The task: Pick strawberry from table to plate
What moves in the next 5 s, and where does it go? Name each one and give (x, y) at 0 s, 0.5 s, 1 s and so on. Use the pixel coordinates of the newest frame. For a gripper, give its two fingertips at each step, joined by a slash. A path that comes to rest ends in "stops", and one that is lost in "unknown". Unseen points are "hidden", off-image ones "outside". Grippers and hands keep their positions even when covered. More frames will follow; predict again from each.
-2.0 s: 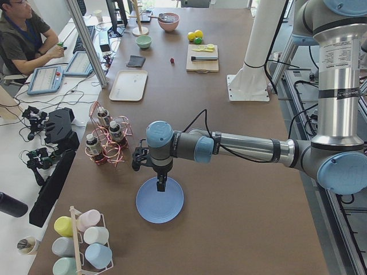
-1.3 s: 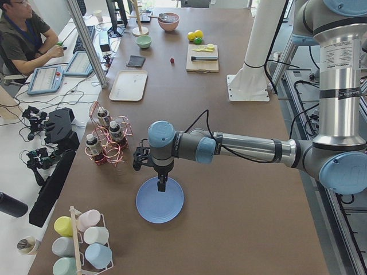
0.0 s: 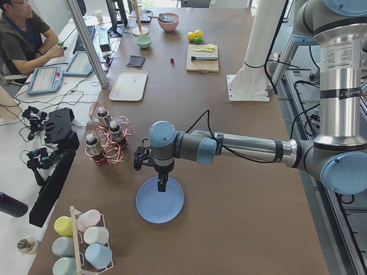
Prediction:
robot's left gripper: (163, 189)/(166, 169) (164, 190)/(167, 171) (158, 202)/(162, 182) (149, 219)/(154, 199) (146, 226)/(152, 207) (147, 228)/(152, 209) (151, 228)/(156, 209) (153, 230)/(158, 212) (155, 230)/(159, 214) (156, 230)/(159, 217) (157, 224)/(158, 221)

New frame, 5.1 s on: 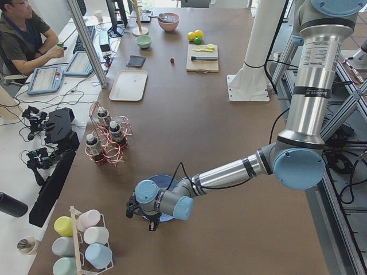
blue plate: (160, 198) (161, 172) (162, 146) (164, 121) (171, 99) (177, 86) (180, 84) (183, 83) (186, 84) (189, 84) (191, 85)
robot's left gripper: (157, 223)/(158, 220) (155, 208)/(155, 205) (153, 175)/(153, 174) (164, 137)/(164, 136) (173, 109)/(173, 108) (181, 99)/(180, 98) (185, 96)/(185, 95) (188, 96)/(188, 95) (190, 96)/(190, 95) (194, 97)/(194, 97) (196, 97)/(196, 96)
robot's right gripper: (186, 4)/outside (185, 4)/outside (182, 7)/(180, 3) (179, 17)/(178, 13) (178, 35)/(178, 31) (175, 51)/(175, 46) (173, 62)/(173, 56) (173, 63)/(173, 58) (172, 64)/(171, 60) (171, 63)/(171, 61) (169, 62)/(169, 60)

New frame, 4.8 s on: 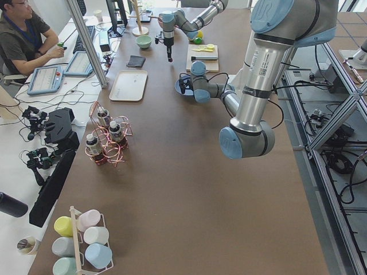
red strawberry: (170, 60) (172, 60) (176, 63) (187, 72) (197, 80) (197, 83) stops
robot's left gripper: (196, 97)/(195, 97) (197, 97)/(197, 96) (195, 99)/(193, 90) (178, 107)/(177, 96) (170, 123)/(170, 110) (170, 126)/(170, 112) (170, 127)/(170, 113) (170, 127)/(170, 113) (162, 134)/(164, 120) (148, 159)/(154, 143) (146, 180)/(154, 161)
robot's right gripper: (169, 62)/(169, 60) (170, 61)/(170, 60) (175, 64)/(175, 62) (188, 74)/(188, 72) (198, 84)/(198, 82) (197, 87)/(197, 85) (196, 87)/(196, 85) (194, 86)/(195, 80) (181, 59)/(181, 54) (174, 27)/(173, 23) (178, 7)/(175, 3)

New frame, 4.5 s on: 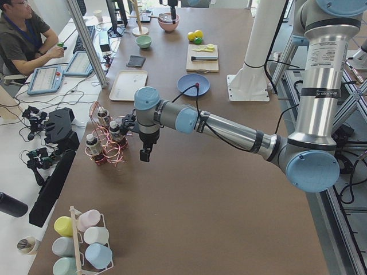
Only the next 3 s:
robot's left gripper: (147, 161)/(154, 145) (146, 181)/(154, 162) (151, 194)/(158, 174) (153, 197)/(160, 178) stops
robot's right gripper: (174, 25)/(173, 21) (178, 6)/(175, 3) (180, 2)/outside stops

